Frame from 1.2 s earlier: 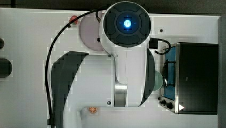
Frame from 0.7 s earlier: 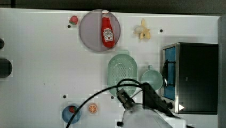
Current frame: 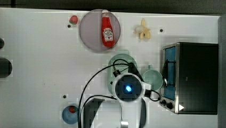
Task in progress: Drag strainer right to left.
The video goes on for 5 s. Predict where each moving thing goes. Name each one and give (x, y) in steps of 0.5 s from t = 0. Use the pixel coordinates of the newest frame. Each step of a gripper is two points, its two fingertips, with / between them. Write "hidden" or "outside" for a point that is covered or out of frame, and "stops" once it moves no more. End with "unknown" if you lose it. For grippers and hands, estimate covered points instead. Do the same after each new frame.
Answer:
green oval strainer: (122, 75) (122, 75) (122, 76) (120, 76) (111, 76) (101, 76) (91, 76) (80, 77) (71, 76) (62, 75) (54, 75)
gripper: (127, 94)/(118, 78) (118, 86)/(114, 71) (114, 85)/(112, 70) (111, 82)/(110, 68) (100, 84)/(98, 69) (90, 83)/(88, 69) (82, 82)/(82, 68) (73, 83)/(73, 69) (63, 80)/(64, 66) (52, 79)/(53, 65) (44, 82)/(45, 68)

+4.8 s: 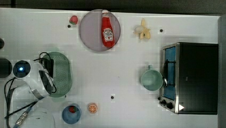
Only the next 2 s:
green oval strainer: (57, 75) (49, 75) (45, 76) stops
gripper: (47, 81)/(48, 67) (42, 83)/(43, 69) (39, 80)/(40, 66) (51, 79)/(51, 64) (67, 60)/(58, 40)

